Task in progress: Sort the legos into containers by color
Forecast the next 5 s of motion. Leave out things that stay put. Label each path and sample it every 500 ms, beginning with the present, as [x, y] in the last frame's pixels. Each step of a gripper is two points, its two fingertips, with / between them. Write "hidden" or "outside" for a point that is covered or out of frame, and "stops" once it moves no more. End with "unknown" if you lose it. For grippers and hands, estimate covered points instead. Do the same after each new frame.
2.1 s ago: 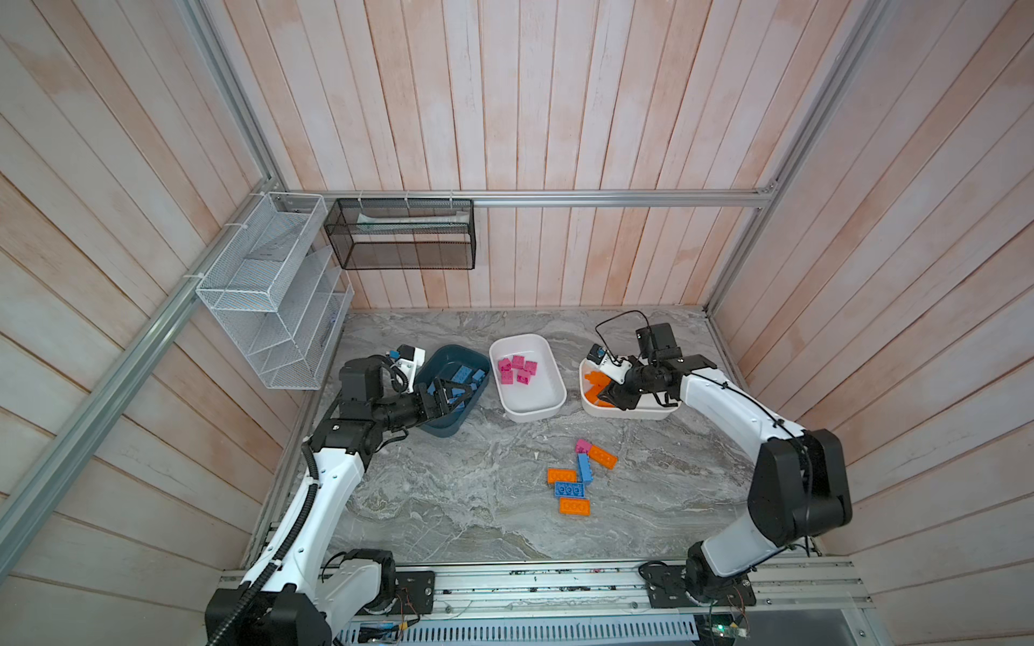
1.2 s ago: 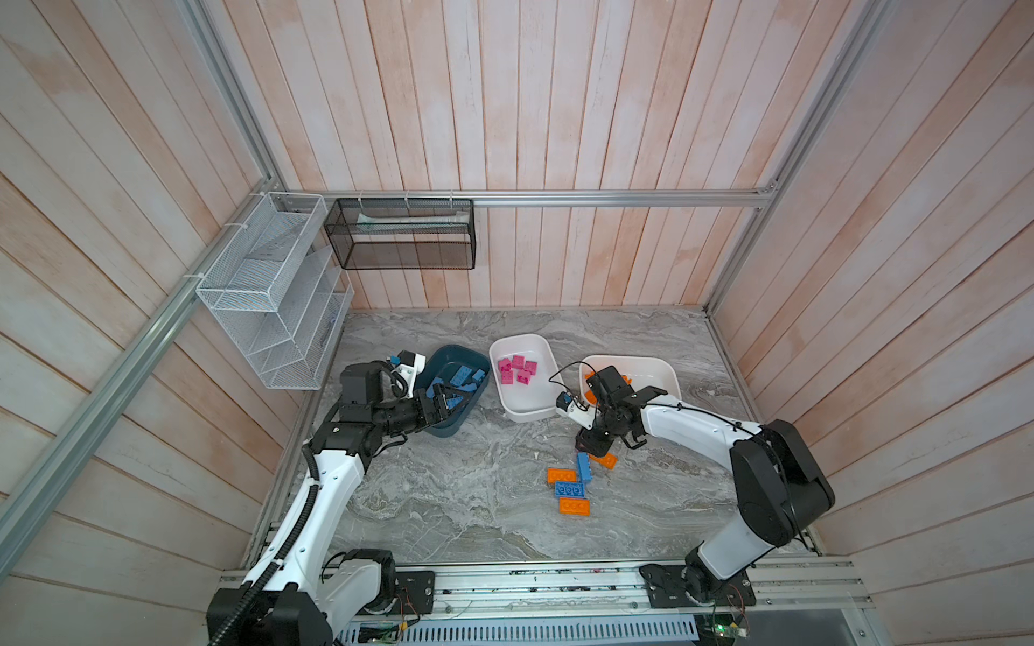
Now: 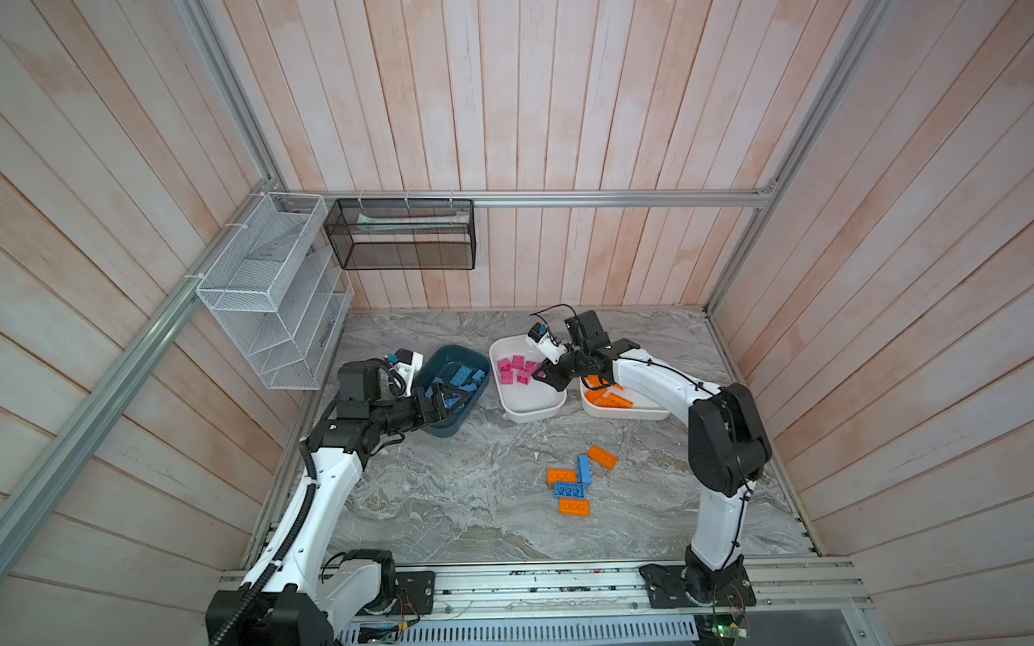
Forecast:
orange lego brick: [561, 475] [561, 475] [561, 475] [561, 475] [561, 475] [561, 472] [562, 466] [562, 465] [565, 452] [569, 433] hidden
robot's right gripper: [533, 376]/[538, 370] [532, 381]/[541, 368] [555, 411]/[564, 389] [567, 473]/[569, 449] [564, 476]/[565, 453] [564, 471]/[565, 449] [559, 454]/[561, 432] [561, 471]/[561, 447] [560, 468]/[559, 458] [592, 406]/[597, 396] [626, 400]/[631, 391]

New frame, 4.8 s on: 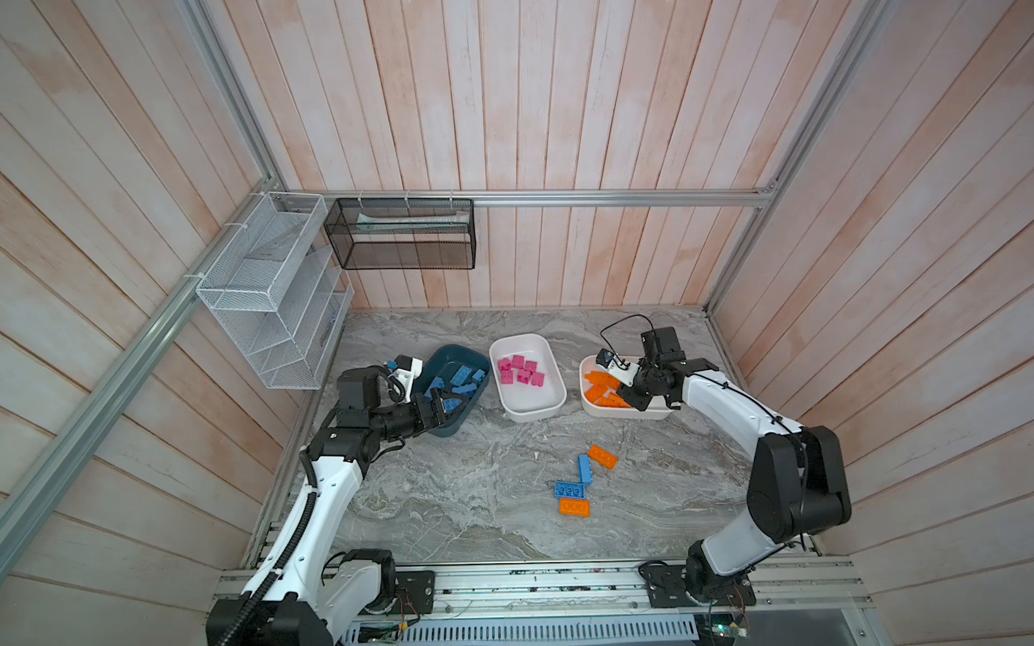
blue lego brick: [569, 489] [569, 489] [569, 489] [569, 489] [569, 488] [567, 481] [566, 474] [581, 440] [613, 398] [565, 376] [487, 369]
robot's left gripper: [445, 411]/[467, 400] [445, 412]/[467, 400] [446, 413]/[468, 402] [445, 414]/[468, 403] [445, 415]/[468, 404] [445, 417]/[468, 406] [445, 417]/[468, 406] [446, 415]/[468, 404] [455, 411]/[475, 399] [442, 407]/[465, 395] [424, 420]/[449, 405]
robot's right gripper: [619, 393]/[624, 384] [622, 398]/[631, 382] [587, 426]/[594, 402] [566, 498]/[566, 472] [571, 501]/[570, 479] [571, 487]/[571, 468] [569, 484]/[570, 469] [575, 456]/[577, 444] [633, 400]/[640, 391] [565, 384]/[571, 374] [476, 379]/[481, 369]

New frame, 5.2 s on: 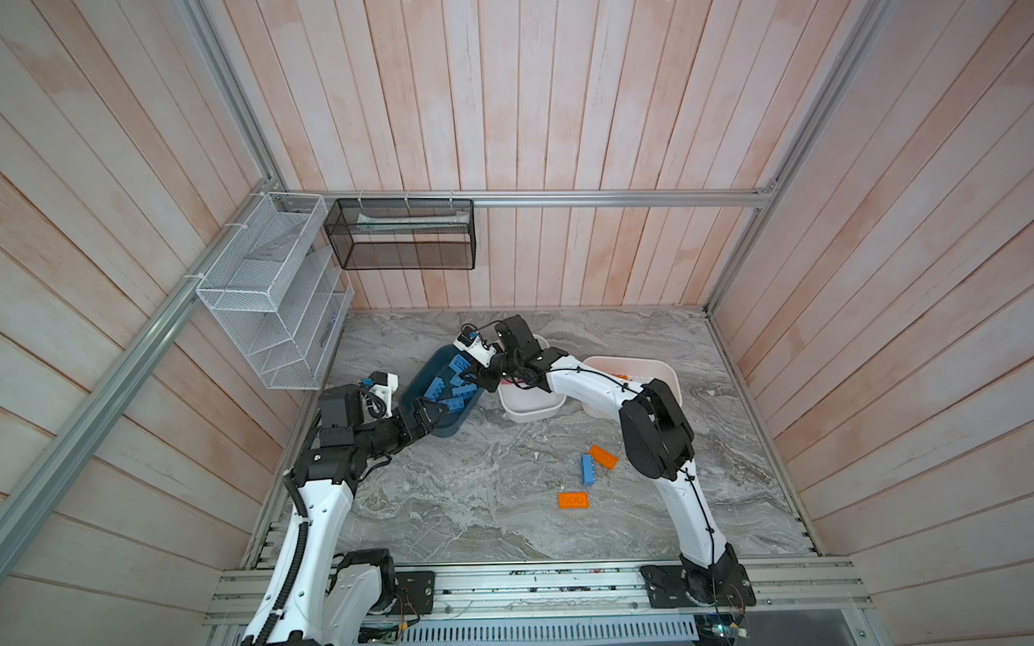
blue lego brick: [586, 468] [586, 468] [586, 468] [586, 468] [586, 468] [586, 468] [585, 467] [557, 438] [469, 391] [460, 397] [451, 404]
robot's left gripper: [422, 425]/[447, 409] [422, 428]/[447, 411] [422, 428]/[447, 412] [428, 432]/[450, 415] [432, 430]/[453, 414] [436, 434]/[457, 417] [436, 434]/[457, 418] [425, 429]/[450, 413] [404, 433]/[434, 413] stops
robot's right gripper: [459, 376]/[464, 367] [448, 372]/[454, 364] [451, 374]/[460, 360] [515, 388]/[529, 374] [574, 446]/[595, 439] [581, 468]/[599, 462] [583, 467]/[591, 464] [555, 433]/[562, 430] [466, 382]/[472, 379] [432, 394]/[438, 392] [442, 390]/[454, 383]

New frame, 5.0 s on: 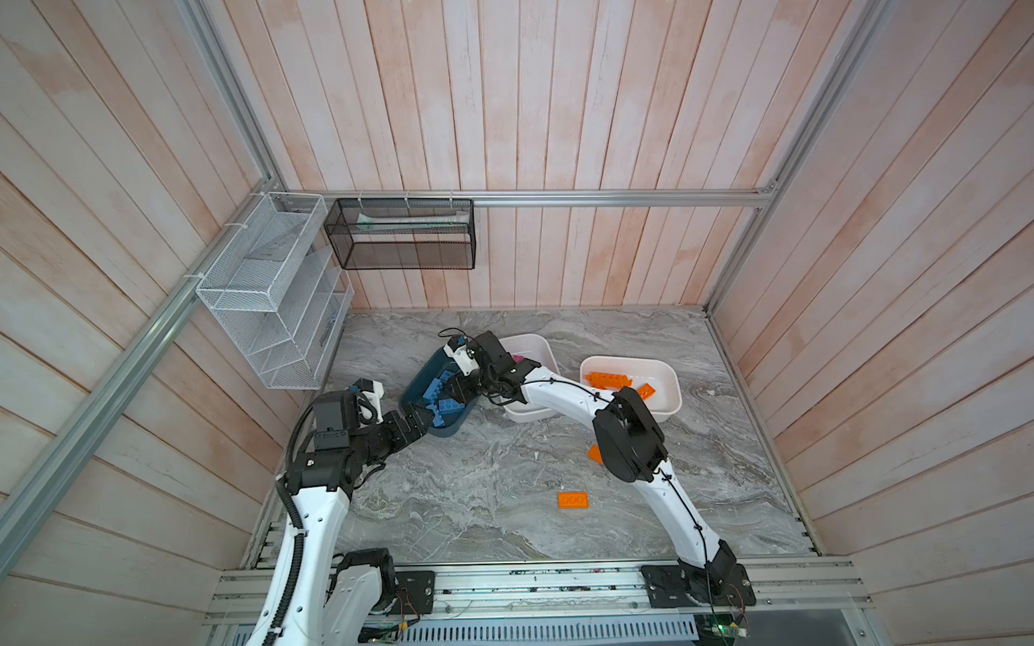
robot's left gripper: [402, 434]/[432, 414] [412, 432]/[439, 413] [431, 434]/[453, 416] [435, 435]/[457, 417] [435, 435]/[457, 417] [439, 428]/[458, 410] [442, 422]/[460, 404] [441, 425]/[461, 408] stops
robot's right gripper: [442, 390]/[454, 383] [504, 406]/[518, 392] [570, 501]/[573, 473] [573, 510]/[573, 483] [572, 503]/[573, 490] [609, 419]/[615, 408] [633, 399]/[639, 390] [624, 395]/[636, 377] [604, 457]/[613, 433] [599, 466]/[606, 446] [601, 459]/[606, 449]

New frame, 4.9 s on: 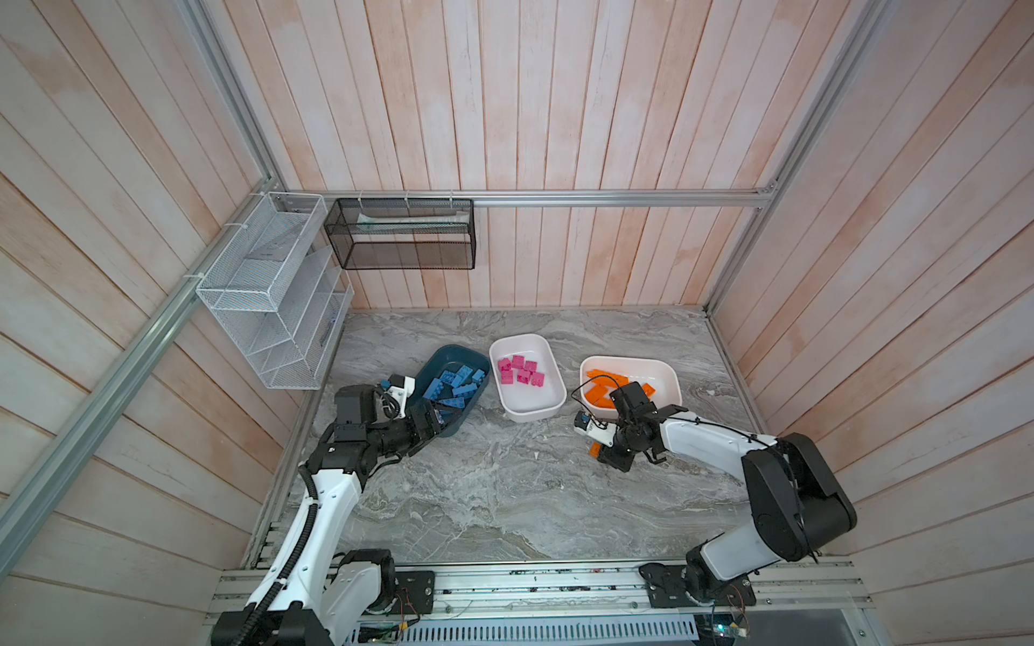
orange lego brick: [603, 454] hidden [641, 384] stops
robot's left gripper: [440, 429]/[461, 413] [439, 425]/[460, 409] [439, 423]/[459, 407] [430, 419]/[453, 404] [366, 408]/[403, 396] [370, 396]/[408, 393] [378, 391]/[416, 393] [394, 391]/[430, 397] stops
robot's right gripper: [600, 460]/[604, 450] [630, 395]/[638, 386] [637, 386]/[645, 380] [637, 376]/[657, 363] [670, 390]/[711, 394] [659, 397]/[698, 399] stops

